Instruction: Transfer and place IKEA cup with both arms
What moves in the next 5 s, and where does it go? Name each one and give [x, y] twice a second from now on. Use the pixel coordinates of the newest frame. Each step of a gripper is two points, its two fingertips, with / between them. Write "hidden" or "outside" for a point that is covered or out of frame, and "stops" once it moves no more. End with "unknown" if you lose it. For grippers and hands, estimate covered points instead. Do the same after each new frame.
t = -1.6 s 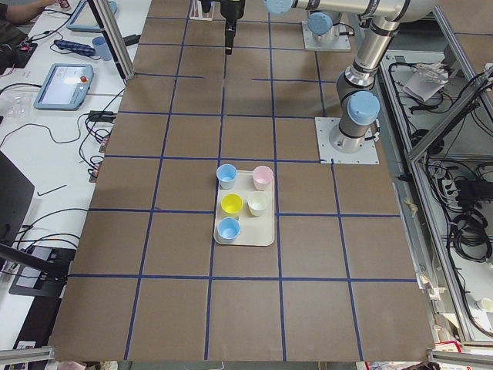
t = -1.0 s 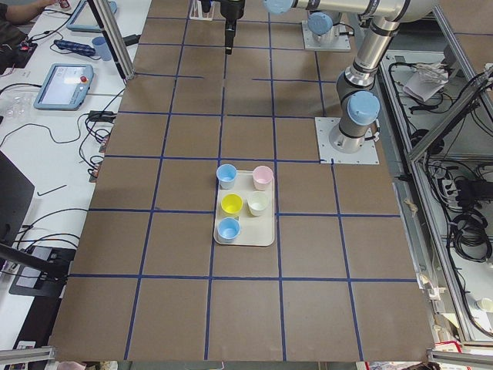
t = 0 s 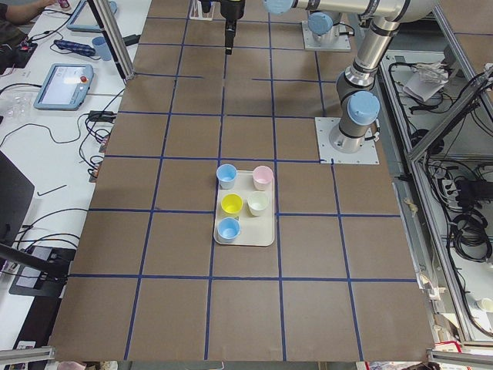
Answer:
robot's left gripper: [228, 55]/[230, 39] [228, 54]/[230, 38] [228, 54]/[229, 38] [228, 53]/[230, 37] [230, 51]/[232, 33] [232, 45]/[232, 22] [228, 23]/outside [230, 10]/outside outside outside outside

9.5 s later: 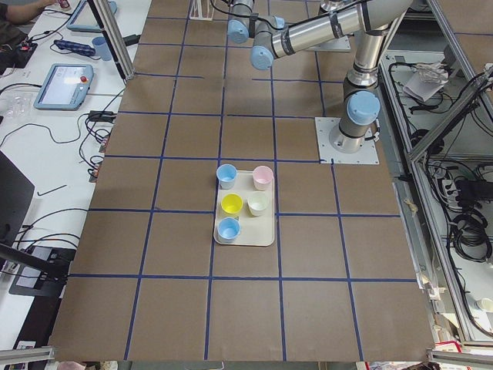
grey cup: hidden hidden hidden hidden [220, 90] [234, 133] [248, 175] [257, 203] hidden hidden hidden
robot's left gripper: outside outside [232, 4]/[232, 3] [219, 49]/[219, 48] [219, 97]/[219, 96] [232, 134]/[232, 133] [253, 179]/[254, 178] [264, 218]/[264, 216] [262, 232]/[262, 231] [258, 239]/[258, 238] [256, 238]/[256, 237]

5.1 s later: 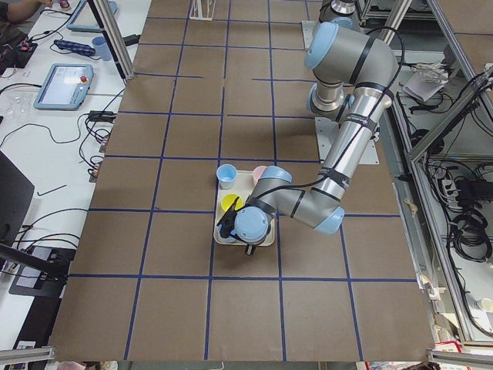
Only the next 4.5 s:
robot's left gripper: [256, 238]/[256, 237] [253, 239]/[254, 238] [253, 245]/[255, 237] [251, 248]/[255, 234] [246, 241]/[253, 221] [232, 197]/[240, 175] [221, 133]/[229, 113] [221, 71]/[224, 55] [238, 59]/[241, 44] [234, 58]/[237, 42]

